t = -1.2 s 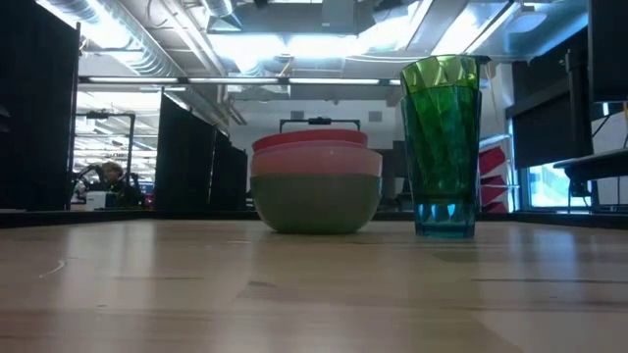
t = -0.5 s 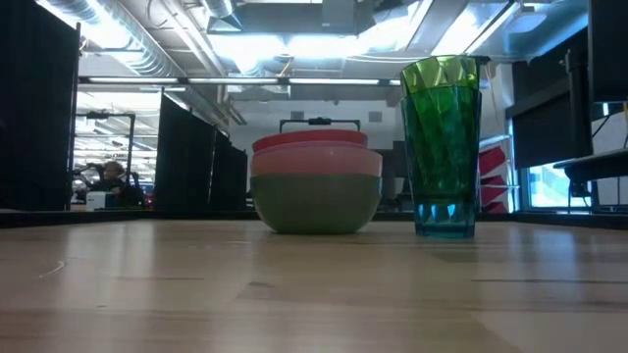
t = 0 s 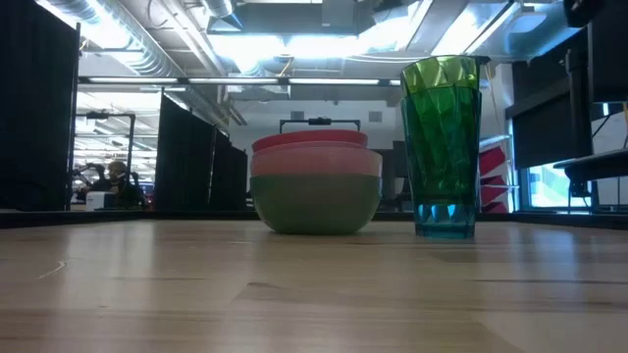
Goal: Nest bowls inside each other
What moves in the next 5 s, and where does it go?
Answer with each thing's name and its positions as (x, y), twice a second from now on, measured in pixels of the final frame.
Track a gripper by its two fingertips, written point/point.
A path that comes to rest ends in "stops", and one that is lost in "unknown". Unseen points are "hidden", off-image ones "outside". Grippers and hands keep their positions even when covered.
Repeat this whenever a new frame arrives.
robot's left gripper: outside outside outside outside outside outside outside (118, 11)/(118, 11) (138, 60)/(138, 60) (154, 77)/(154, 77) (156, 82)/(156, 82)
robot's right gripper: outside outside outside (531, 37)/(531, 37) (496, 78)/(496, 78) (480, 114)/(480, 114) (478, 121)/(478, 121) stops

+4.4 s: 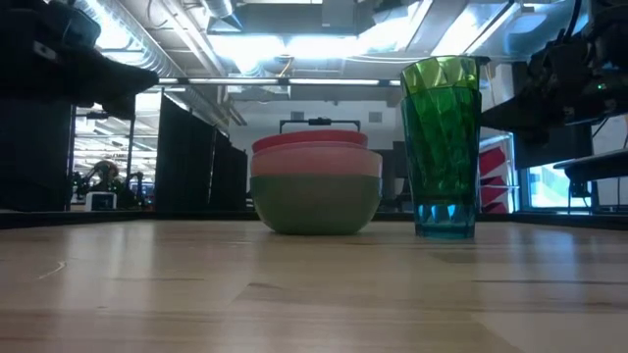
robot's right gripper: (478, 121)/(478, 121) (478, 121)/(478, 121) (478, 121)/(478, 121) (484, 102)/(484, 102) (494, 71)/(494, 71) (501, 73)/(501, 73) stops

